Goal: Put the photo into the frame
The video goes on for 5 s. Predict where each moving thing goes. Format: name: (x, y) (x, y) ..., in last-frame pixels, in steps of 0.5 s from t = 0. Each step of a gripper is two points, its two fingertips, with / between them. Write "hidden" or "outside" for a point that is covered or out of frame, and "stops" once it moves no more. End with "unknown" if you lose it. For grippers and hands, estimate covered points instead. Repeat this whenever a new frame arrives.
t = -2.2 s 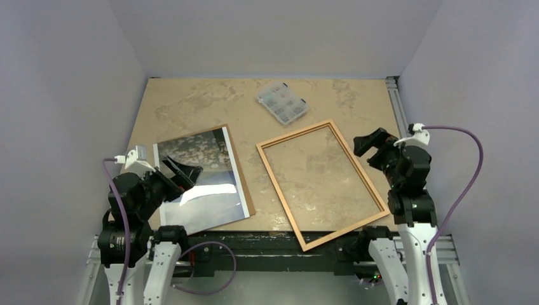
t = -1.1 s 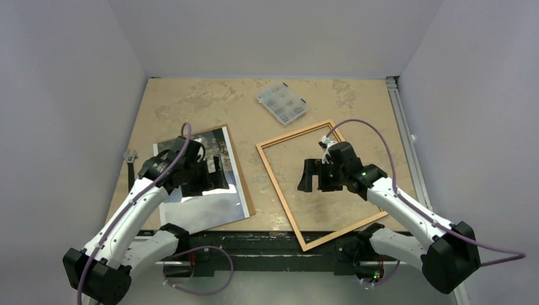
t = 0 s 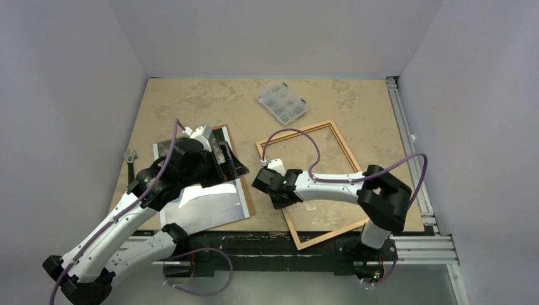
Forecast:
wooden picture frame: (318, 179) (321, 177) (323, 174) (323, 174) (320, 174) (312, 167) (307, 159) (308, 159) (311, 160) (315, 161) (323, 169)
clear plastic compartment box: (282, 104) (282, 104) (282, 104) (282, 103) (282, 103) (281, 98) (281, 92) stops
robot's left gripper: (226, 177)/(246, 170) (224, 178)/(244, 170) (224, 180)/(243, 173) (222, 183)/(242, 175) (220, 182)/(241, 174) (218, 182)/(238, 175) (219, 182)/(239, 174) (225, 183)/(246, 175) (247, 195)/(269, 189) (277, 196)/(281, 196) (278, 196)/(279, 196)
robot's right gripper: (281, 203)/(282, 202) (280, 193)/(281, 192) (273, 187)/(291, 184) (284, 210)/(295, 207) (281, 212)/(285, 211) (270, 203)/(273, 202) (265, 190)/(268, 190) (271, 198)/(278, 197) (285, 189)/(305, 191) (303, 186)/(324, 190) (304, 187)/(326, 191)

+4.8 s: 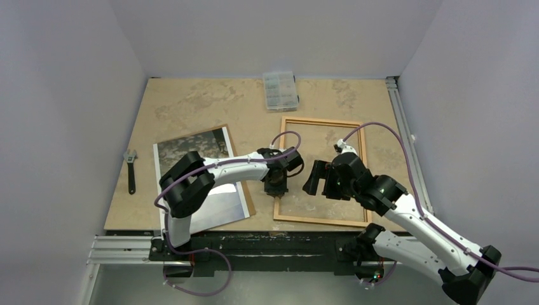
robot's left gripper: (278, 195)/(278, 195) (278, 195)/(280, 195) (269, 192)/(292, 191) (262, 174)/(285, 172) (217, 166)/(234, 164) (223, 167)/(237, 170) (227, 167)/(241, 170) (227, 168)/(245, 168) (219, 175)/(243, 171) (206, 180)/(232, 173) (197, 184)/(224, 177)
robot's right gripper: (304, 187)/(325, 190) (304, 187)/(326, 191) (303, 189)/(325, 191) (297, 192)/(318, 193) (268, 202)/(288, 198) (222, 210)/(232, 205) (219, 217)/(219, 217) (243, 197)/(243, 197) (253, 186)/(253, 186) (254, 190)/(254, 190) (242, 219)/(242, 219)

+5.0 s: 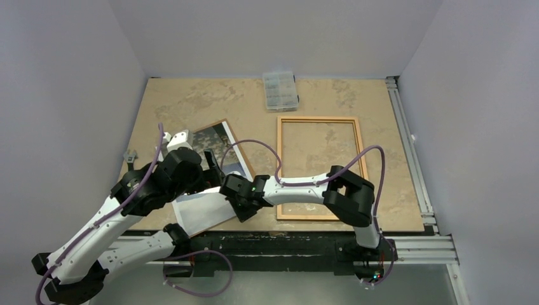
landscape photo on backing board: (210, 174) (208, 169) (209, 163) stops
transparent glazing sheet: (209, 174) (207, 169) (209, 163) stops
robot's left gripper: (198, 183)/(224, 176) (193, 183)/(218, 174) (190, 185)/(217, 176) (201, 198)/(225, 188) (191, 209)/(209, 193) (186, 213)/(201, 198) (188, 210)/(202, 196) (194, 207)/(206, 196) (206, 201)/(221, 192) (180, 199)/(201, 185) (170, 211)/(185, 192)
robot's right gripper: (241, 219)/(241, 219) (248, 203)/(248, 203) (258, 194)/(259, 194) (257, 179)/(267, 178) (245, 164)/(256, 164) (242, 162)/(253, 161) (241, 166)/(248, 167) (243, 173)/(250, 176) (253, 180)/(260, 182) (249, 169)/(258, 169) (245, 167)/(254, 168)

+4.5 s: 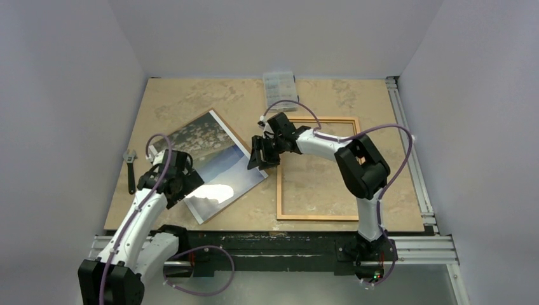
transparent glazing sheet: (209, 163) (209, 163) (209, 163) (221, 169) (234, 175) (236, 175) (236, 175) (240, 174) (249, 170) (252, 167) (258, 164)
robot's left gripper: (178, 200)/(198, 185) (170, 211)/(185, 192) (174, 206)/(189, 189) (185, 199)/(202, 185) (213, 197)/(232, 188) (212, 199)/(232, 189) (214, 197)/(233, 187) (216, 200)/(235, 190) (219, 200)/(238, 190) (219, 200)/(238, 190) (218, 194)/(237, 186)
robot's right gripper: (249, 168)/(258, 169) (245, 167)/(254, 168) (239, 169)/(247, 170) (249, 168)/(257, 170) (273, 190)/(283, 190) (302, 185)/(320, 184) (296, 154)/(308, 158) (286, 151)/(293, 155) (281, 162)/(283, 164) (283, 161)/(284, 161) (288, 156)/(288, 156)

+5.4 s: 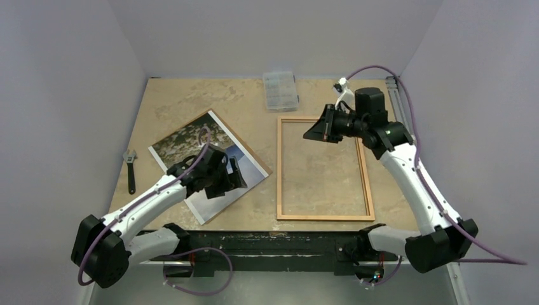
wooden picture frame: (322, 167) (322, 167) (322, 167) (313, 168) (302, 171) stops
landscape photo on backing board: (209, 163) (209, 163) (209, 163) (204, 163) (196, 163) stops
transparent glazing sheet: (271, 158) (308, 158) (317, 158) (314, 160) (308, 163) (305, 163) (301, 163) (296, 163) stops
robot's left gripper: (226, 193)/(245, 186) (263, 185)/(284, 182) (274, 192)/(281, 192) (271, 196)/(273, 196) (259, 202)/(261, 202) (258, 195)/(260, 195) (248, 191)/(265, 190) (243, 188)/(254, 185) (246, 192)/(254, 190) (250, 192)/(255, 191) (250, 186)/(256, 185)
robot's right gripper: (305, 135)/(305, 135) (339, 124)/(339, 124) (348, 126)/(348, 126) (345, 131)/(345, 131) (337, 136)/(337, 136) (334, 135)/(334, 135) (330, 134)/(330, 134) (321, 135)/(321, 135) (319, 139)/(319, 139) (320, 135)/(320, 135) (321, 134)/(321, 134)

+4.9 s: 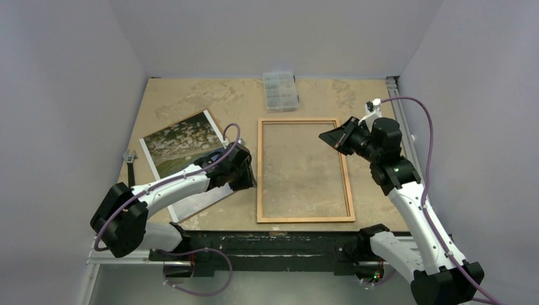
robot's right gripper: (321, 134)/(321, 134) (320, 134)/(320, 134) (318, 133)/(318, 133) (315, 136)/(315, 136) (314, 137)/(314, 137) (315, 141)/(315, 141) (317, 144)/(317, 144) (313, 150)/(321, 153) (310, 152)/(325, 157) (313, 158)/(332, 163) (321, 159)/(342, 166)

